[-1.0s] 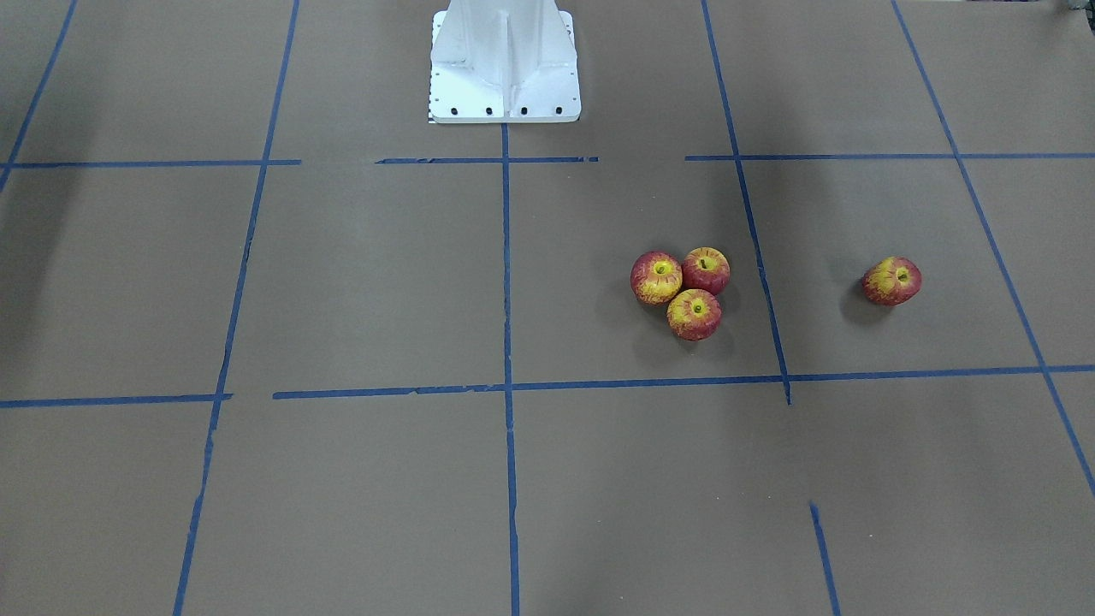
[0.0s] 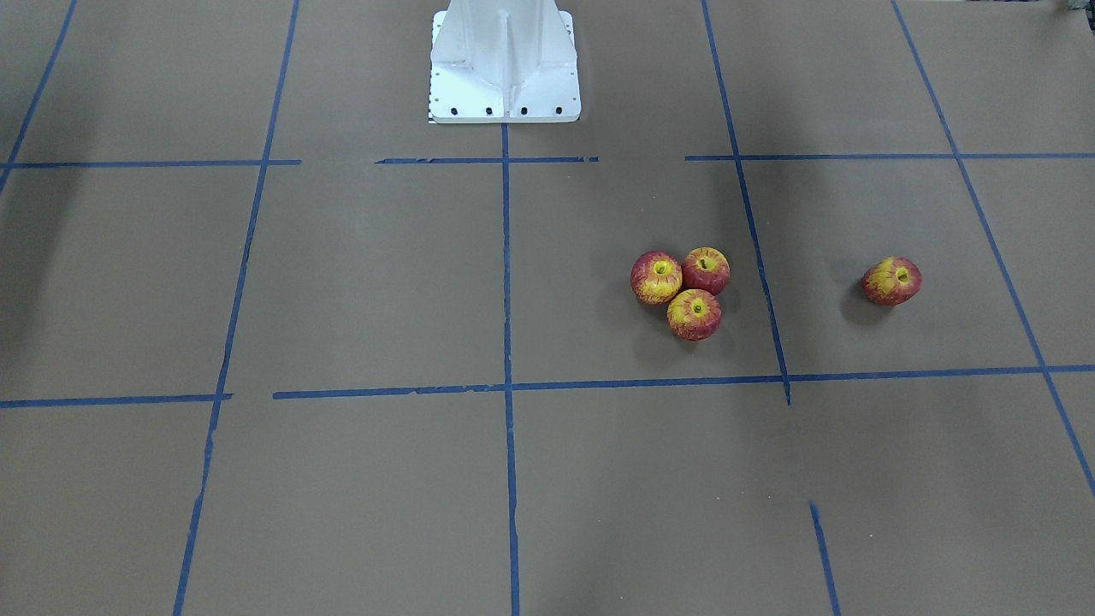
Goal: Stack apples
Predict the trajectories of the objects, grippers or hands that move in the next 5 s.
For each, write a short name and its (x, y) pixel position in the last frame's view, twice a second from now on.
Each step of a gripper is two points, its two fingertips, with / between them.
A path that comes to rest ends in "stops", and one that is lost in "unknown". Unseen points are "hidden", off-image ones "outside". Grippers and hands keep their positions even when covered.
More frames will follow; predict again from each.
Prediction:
red-yellow apple: (891, 281) (891, 281) (891, 281) (891, 281) (891, 281) (889, 281) (869, 281) (806, 282) (743, 284) (725, 281) (714, 277)
robot's left gripper: outside (1065, 240)/(1003, 231) (979, 260)/(921, 258) (939, 279)/(885, 280) (926, 280)/(872, 280) (917, 278)/(866, 279) (898, 274)/(858, 274) (849, 275)/(808, 282) (754, 277)/(715, 290) (719, 274)/(682, 288) (719, 270)/(682, 284)

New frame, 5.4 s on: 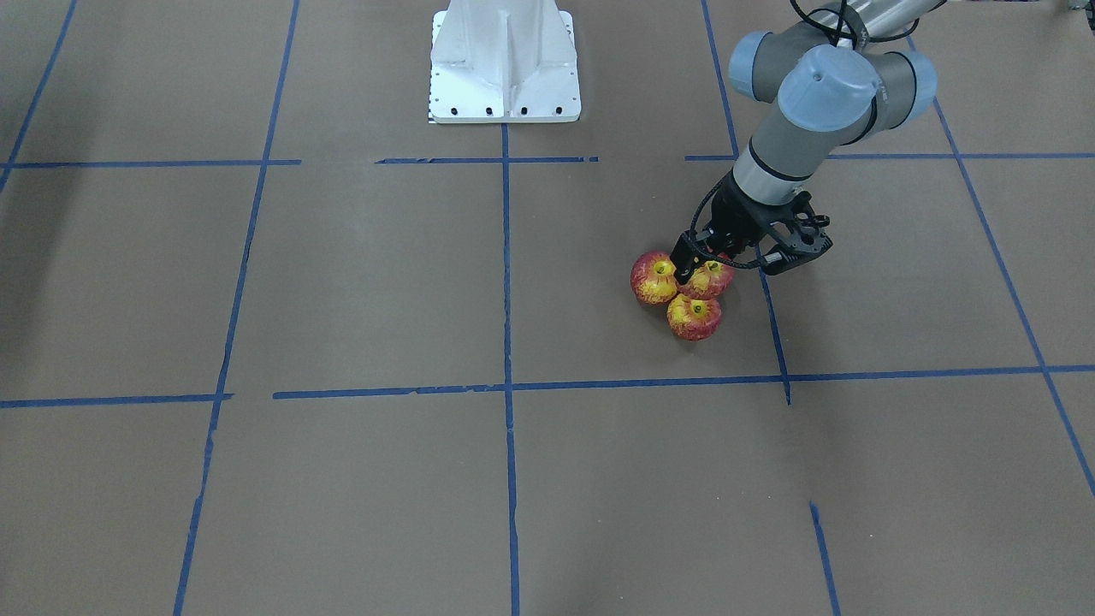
robot's left gripper: (715, 267)/(679, 281) (715, 266)/(679, 281) (717, 267)/(679, 281) (727, 261)/(679, 279) (777, 270)/(726, 285) (932, 277)/(868, 276) outside/(1046, 222) outside outside stops

